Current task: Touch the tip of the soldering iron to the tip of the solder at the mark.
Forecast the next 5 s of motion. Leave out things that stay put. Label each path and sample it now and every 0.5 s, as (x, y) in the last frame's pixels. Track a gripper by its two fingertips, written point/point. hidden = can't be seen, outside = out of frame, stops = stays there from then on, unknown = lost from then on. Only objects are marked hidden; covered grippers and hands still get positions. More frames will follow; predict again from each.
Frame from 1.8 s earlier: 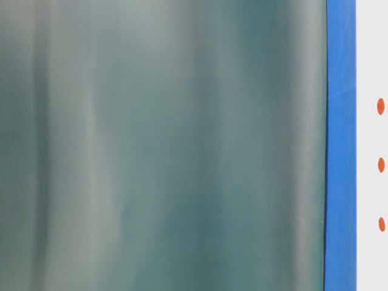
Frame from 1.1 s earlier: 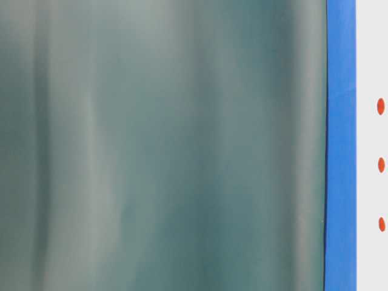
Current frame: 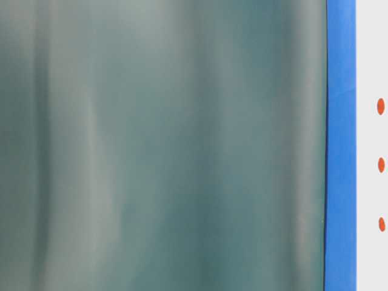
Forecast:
red-handled soldering iron: hidden hidden hidden hidden hidden hidden (358, 37) (315, 50) (313, 51) (315, 61) (315, 65)
yellow solder wire: hidden hidden hidden hidden hidden hidden (357, 261) (316, 248) (318, 249) (333, 258) (348, 261)
left gripper: outside outside outside outside outside outside outside (316, 267)/(311, 261) (318, 266)/(313, 261) (329, 284)/(324, 281) (341, 290)/(336, 286)
right gripper: outside outside outside outside outside outside outside (327, 7)/(322, 13) (326, 9)/(321, 15) (328, 26)/(323, 32) (329, 32)/(324, 38)

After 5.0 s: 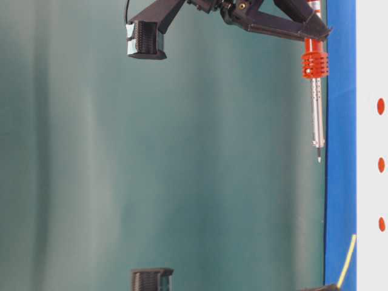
red-handled soldering iron: (315, 65) (315, 65) (317, 67) (335, 97) (346, 118) (353, 124) stops
yellow solder wire: (348, 261) (376, 256) (375, 256) (375, 256) (375, 256) (375, 256) (375, 256) (375, 256) (375, 256) (372, 258) (353, 266)
left gripper: (341, 290)/(336, 286) (369, 286)/(364, 280) (372, 283)/(367, 277) (372, 283)/(367, 277) (372, 283)/(367, 277) (372, 283)/(367, 277) (372, 283)/(367, 277) (372, 283)/(367, 277) (372, 283)/(367, 277) (372, 283)/(367, 277) outside
right gripper: (329, 32)/(324, 38) (329, 32)/(324, 38) (332, 31)/(327, 38) (348, 68)/(343, 74) (358, 93)/(353, 99) (364, 98)/(359, 105) stops

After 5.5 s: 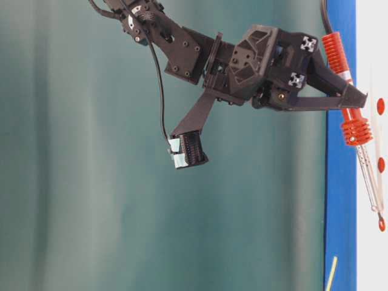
red-handled soldering iron: (355, 124) (332, 94) (320, 70) (318, 62) (322, 58) (325, 57) (340, 60) (354, 62) (358, 66) (361, 68) (361, 68)
yellow solder wire: (332, 274) (333, 274) (333, 275) (326, 253) (343, 230) (363, 226) (365, 226) stops
left gripper: outside outside outside (324, 245)/(319, 239) (355, 212)/(351, 207) (374, 213)/(369, 207) (375, 214)/(371, 208) stops
right gripper: (366, 98)/(362, 105) (343, 68)/(338, 75) (330, 39)/(326, 45) (329, 27)/(324, 34) (332, 24)/(328, 31) (335, 22)/(330, 30) (351, 24)/(346, 32) (365, 27)/(361, 35) (370, 30)/(366, 38) (373, 32)/(369, 39) (373, 32)/(369, 39)

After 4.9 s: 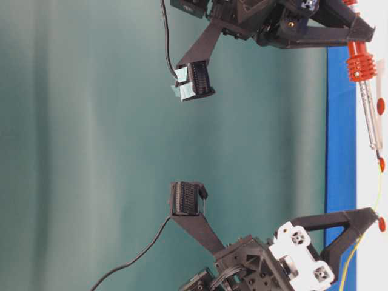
red-handled soldering iron: (361, 68) (361, 68) (361, 68) (361, 68) (361, 68) (345, 50) (326, 27) (333, 35) (334, 35) (339, 35) (351, 34)
yellow solder wire: (367, 226) (367, 226) (367, 226) (367, 226) (326, 240) (315, 244) (314, 244) (305, 226) (325, 205) (340, 194) (347, 194)
left gripper: (377, 216)/(372, 210) (377, 216)/(372, 210) (377, 216)/(372, 210) (377, 216)/(372, 210) (329, 248)/(324, 242) (317, 256)/(312, 250) (316, 256)/(311, 250) (315, 217)/(310, 211) (345, 175)/(341, 170) (367, 151)/(362, 146) (374, 154)/(369, 148)

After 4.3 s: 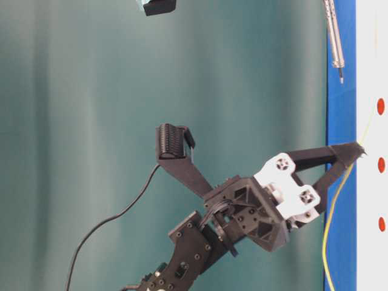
red-handled soldering iron: (334, 35) (346, 34) (358, 34) (364, 33) (365, 33) (365, 33) (364, 33) (365, 34) (365, 34) (365, 34) (358, 34)
yellow solder wire: (337, 193) (344, 194) (351, 194) (353, 195) (353, 195) (353, 195) (353, 195) (354, 195) (354, 195) (348, 202) (337, 218)
left gripper: (364, 150)/(359, 145) (371, 153)/(366, 147) (378, 155)/(373, 149) (381, 156)/(376, 150) (381, 156)/(376, 150) (381, 156)/(376, 150) (381, 156)/(376, 150) (382, 157)/(377, 151) (383, 158)/(378, 152) (377, 163)/(372, 157) (362, 183)/(357, 177)

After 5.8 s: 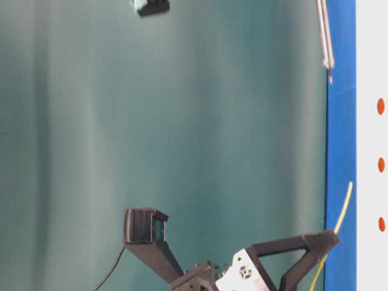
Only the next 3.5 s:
red-handled soldering iron: (326, 35) (321, 40) (380, 42) hidden hidden hidden hidden hidden
yellow solder wire: (334, 236) (350, 234) hidden hidden hidden hidden hidden hidden
left gripper: (338, 239)/(333, 233) (349, 254)/(344, 247) outside outside outside outside outside outside

